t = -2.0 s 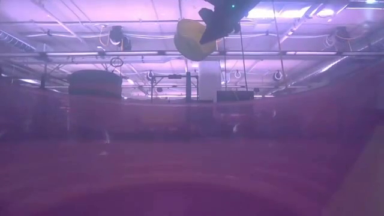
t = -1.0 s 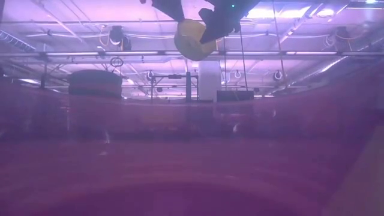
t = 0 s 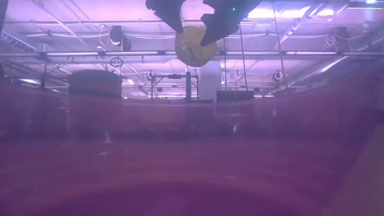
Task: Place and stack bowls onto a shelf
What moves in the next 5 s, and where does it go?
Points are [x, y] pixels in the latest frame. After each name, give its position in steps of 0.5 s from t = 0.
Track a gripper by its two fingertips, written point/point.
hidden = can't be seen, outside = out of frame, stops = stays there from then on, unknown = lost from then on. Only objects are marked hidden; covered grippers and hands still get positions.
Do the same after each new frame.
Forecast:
small yellow bowl: [196, 46] [187, 53] [177, 59] [168, 67] [160, 77] [159, 93] [157, 103] [153, 107] [152, 107] [152, 107] [153, 113]
robot's left gripper: [180, 34]/[182, 34] [179, 37]/[180, 37] [177, 40]/[177, 41] [162, 52]/[162, 52] [153, 64]/[153, 64] [153, 82]/[153, 82] [149, 96]/[149, 96] [151, 95]/[153, 95] [155, 87]/[156, 87] [154, 91]/[154, 91] [151, 101]/[151, 101]
robot's right gripper: [200, 44]/[200, 44] [199, 43]/[199, 43] [194, 38]/[196, 39] [190, 25]/[194, 25] [197, 4]/[201, 5] outside stops

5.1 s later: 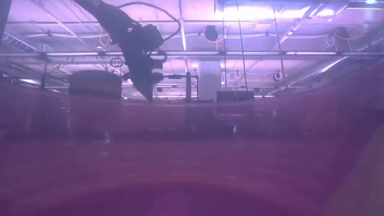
translucent purple bowl: [183, 138] [183, 138] [183, 138] [183, 138] [189, 139] [208, 138] [227, 134] [235, 136] [187, 128] [178, 103] [170, 79]
robot's left gripper: [152, 100]/[152, 100] [149, 41]/[149, 41] [127, 4]/[128, 3] [100, 13]/[100, 12] [95, 13]/[95, 12] stops
robot's right gripper: outside [217, 5]/[215, 7] [244, 13]/[235, 24] [199, 3]/[192, 24] [206, 97]/[201, 116] [177, 101]/[178, 115] [192, 121]/[191, 131] [186, 127]/[186, 129] [180, 117]/[180, 117] [167, 43]/[167, 43] [175, 48]/[175, 48]

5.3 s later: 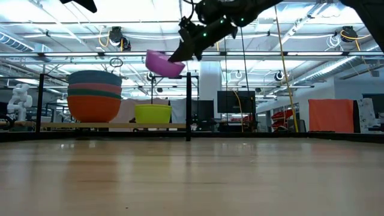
translucent purple bowl: [165, 64] [157, 83] [156, 84] [160, 91] [156, 96] [154, 102] [154, 110] stops
robot's right gripper: [170, 61]/[170, 61] [162, 85]/[162, 85] [161, 79]/[161, 79] [164, 87]/[164, 87] [163, 89]/[163, 89] [158, 87]/[160, 86] [169, 40]/[171, 40] [201, 50]/[201, 50] [205, 72]/[205, 72] [198, 82]/[198, 82] [192, 81]/[192, 81]

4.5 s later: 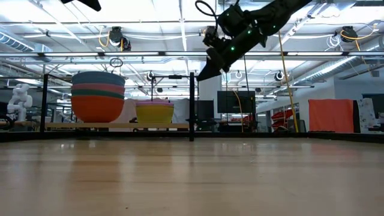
robot's left gripper: [101, 11]/[101, 10] [101, 11]/[101, 10] [95, 12]/[95, 11] outside outside outside outside outside outside outside outside
robot's right gripper: [198, 82]/[198, 82] [192, 81]/[192, 81] [198, 76]/[198, 76] [222, 26]/[222, 26] [238, 7]/[238, 7] stops

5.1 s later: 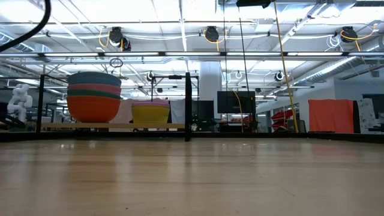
small orange bowl: hidden hidden hidden [140, 63] [146, 85] [149, 99] [151, 107] stops
robot's left gripper: outside [22, 48]/[22, 47] [129, 41]/[129, 41] [141, 66]/[141, 66] [144, 90]/[144, 90] [144, 95]/[145, 94] [151, 60]/[153, 59] [136, 7]/[136, 7] outside outside outside
robot's right gripper: [237, 6]/[237, 6] [237, 6]/[237, 6] [237, 6]/[237, 6] [238, 10]/[238, 10] [239, 12]/[239, 12] [239, 12]/[239, 12] [243, 6]/[243, 6] outside outside outside outside

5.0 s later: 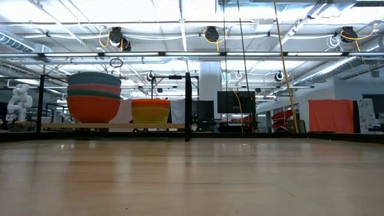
robot's left gripper: outside outside outside outside [28, 5]/[27, 4] [71, 11]/[71, 11] [104, 39]/[104, 38] [105, 52]/[105, 51] [96, 51]/[96, 50] [78, 40]/[77, 39] [79, 44]/[77, 42]
robot's right gripper: outside [352, 16]/[352, 16] [334, 32]/[334, 32] [334, 32]/[334, 32] [328, 3]/[328, 3] [311, 7]/[311, 7] [294, 30]/[294, 30] [291, 42]/[291, 42] [293, 38]/[293, 38] [295, 58]/[295, 58] [295, 59]/[295, 59]

